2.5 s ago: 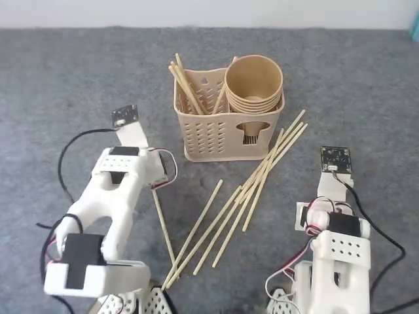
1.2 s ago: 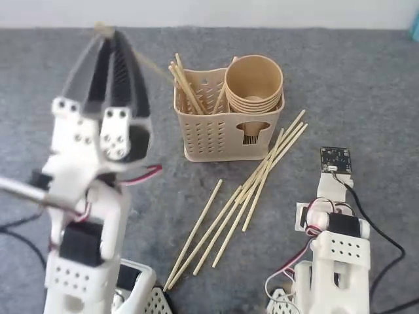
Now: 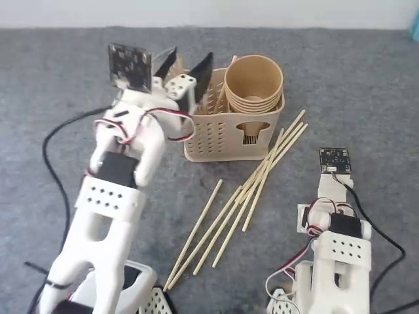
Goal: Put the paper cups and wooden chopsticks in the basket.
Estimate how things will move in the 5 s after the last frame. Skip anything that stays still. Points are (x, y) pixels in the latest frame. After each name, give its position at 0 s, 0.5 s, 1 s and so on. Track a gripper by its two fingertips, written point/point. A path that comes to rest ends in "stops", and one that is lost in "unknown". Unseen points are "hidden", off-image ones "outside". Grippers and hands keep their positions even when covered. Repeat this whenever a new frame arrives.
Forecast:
wooden chopstick: (203, 107) (209, 113) (215, 118) stops
wooden chopstick: (192, 235) (192, 235) (192, 235) (192, 235) (192, 234) (192, 233) (186, 231) (191, 228) (200, 212) (213, 184) (154, 208)
left gripper: (177, 46)/(212, 52) (170, 116)/(201, 122) (164, 186)/(190, 191) (171, 209)/(194, 216) (177, 223)/(196, 232) (180, 223)/(198, 233) (184, 226)/(198, 235) (191, 225)/(196, 229) (200, 209)/(205, 213) (211, 181)/(217, 185) (185, 64)/(190, 65)

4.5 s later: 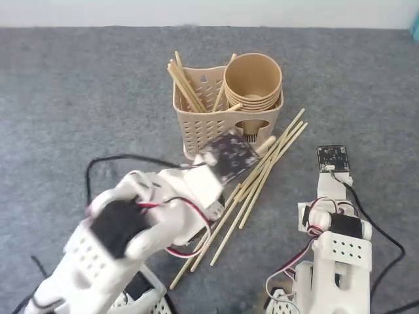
wooden chopstick: (213, 184) (154, 208) (139, 230) stops
left gripper: (211, 181)/(217, 185) (185, 64)/(190, 65) (156, 52)/(162, 52) (134, 104)/(154, 102) (111, 156)/(146, 151) stops
right gripper: (312, 211)/(332, 213) (312, 211)/(332, 213) (312, 211)/(332, 213) (315, 189)/(336, 191) (318, 166)/(340, 169) (269, 173)/(289, 169) (259, 175)/(277, 171) (267, 179)/(285, 177) (275, 183)/(292, 181) (270, 180)/(286, 178) (265, 177)/(280, 175)

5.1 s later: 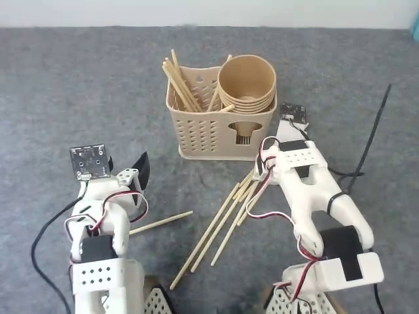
wooden chopstick: (265, 177) (268, 182) (271, 190) (271, 190) (275, 193) (294, 195) (310, 152) (301, 51) (244, 55) (213, 84) (217, 88)
right gripper: (264, 177)/(278, 175) (267, 179)/(278, 178) (292, 196)/(305, 196) (285, 185)/(302, 186) (277, 176)/(290, 176) (298, 177)/(304, 178) (313, 134)/(321, 135) (298, 48)/(309, 49) (242, 30)/(260, 27) (207, 41)/(234, 33) (242, 87)/(253, 86)

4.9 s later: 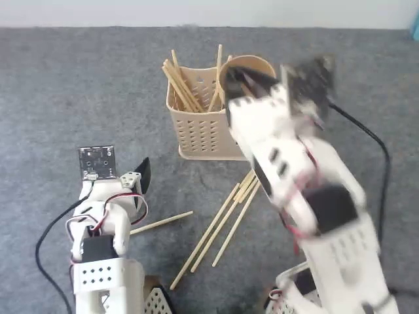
wooden chopstick: (139, 230) (139, 230) (139, 230) (139, 230) (139, 230) hidden hidden (147, 237) (147, 237) (150, 238) (131, 230)
left gripper: (114, 159)/(148, 156) (119, 173)/(151, 173) (128, 203)/(153, 220) (141, 212)/(161, 233) (153, 220)/(164, 242) (156, 223)/(166, 244) (155, 206)/(168, 230) (152, 213)/(165, 236) (159, 220)/(167, 239) (168, 231)/(171, 240) (145, 226)/(146, 232)
right gripper: (229, 67)/(240, 66) (295, 167)/(306, 167) (307, 198)/(316, 196) (306, 203)/(316, 202) stops

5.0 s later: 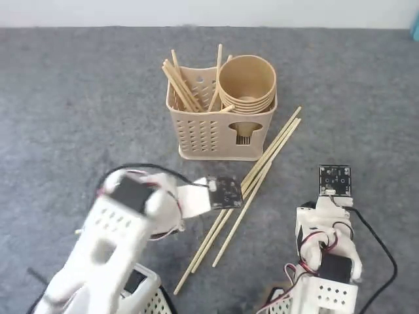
wooden chopstick: (131, 230) (136, 162) (118, 43) (161, 39) (183, 63) (193, 93) (183, 112) stops
left gripper: (145, 226)/(146, 232) (136, 156)/(141, 160) (109, 35)/(118, 32) (145, 22)/(154, 19) (157, 41)/(178, 42) (162, 83)/(195, 89) (170, 169)/(203, 180) (186, 197)/(210, 207) (199, 220)/(216, 229) (204, 219)/(222, 228) (200, 218)/(216, 227)

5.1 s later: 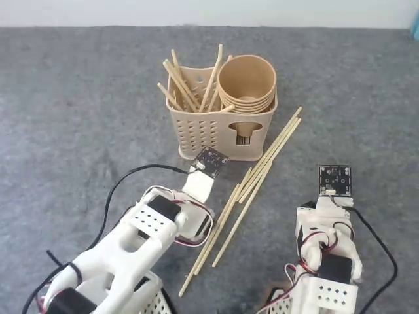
wooden chopstick: (209, 239) (209, 239) (208, 239) (205, 227) (198, 199) (193, 165) (200, 107) (195, 92) (190, 77) (190, 73) (198, 87)
wooden chopstick: (223, 221) (224, 222) (225, 222) (228, 223) (236, 226) (241, 228) (238, 226) stops
wooden chopstick: (242, 214) (242, 214) (242, 214) (244, 215) (247, 217) stops
left gripper: (200, 218)/(215, 226) (202, 220)/(218, 228) (205, 223)/(220, 230) (203, 217)/(216, 223) (194, 197)/(203, 202) (189, 169)/(195, 172) (197, 103)/(205, 105) (192, 85)/(199, 86) (186, 67)/(194, 67) (172, 75)/(183, 75) (144, 123)/(165, 122)

